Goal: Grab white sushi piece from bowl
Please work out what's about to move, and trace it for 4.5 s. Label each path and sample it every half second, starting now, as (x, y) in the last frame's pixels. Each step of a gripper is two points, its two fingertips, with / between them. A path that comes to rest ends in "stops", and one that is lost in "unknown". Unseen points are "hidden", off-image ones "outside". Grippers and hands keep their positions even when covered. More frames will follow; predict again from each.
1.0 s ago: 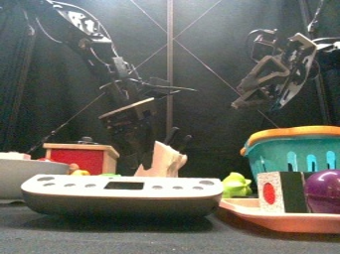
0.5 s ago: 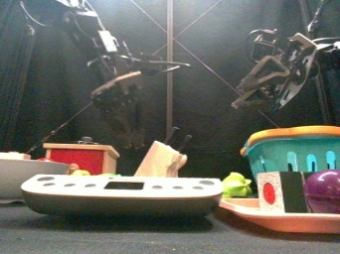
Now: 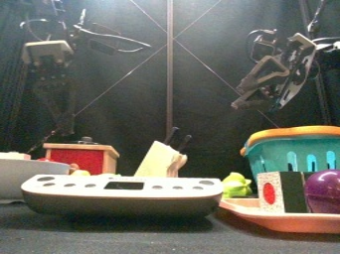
left gripper: (62, 135)/(71, 134) (29, 139)/(38, 138) (10, 153)/(21, 152) (8, 156)/(19, 153) (8, 159)/(18, 156) (9, 162)/(18, 159) (9, 164)/(18, 162) (2, 167)/(11, 165) (2, 171)/(12, 169) (2, 174)/(13, 172)

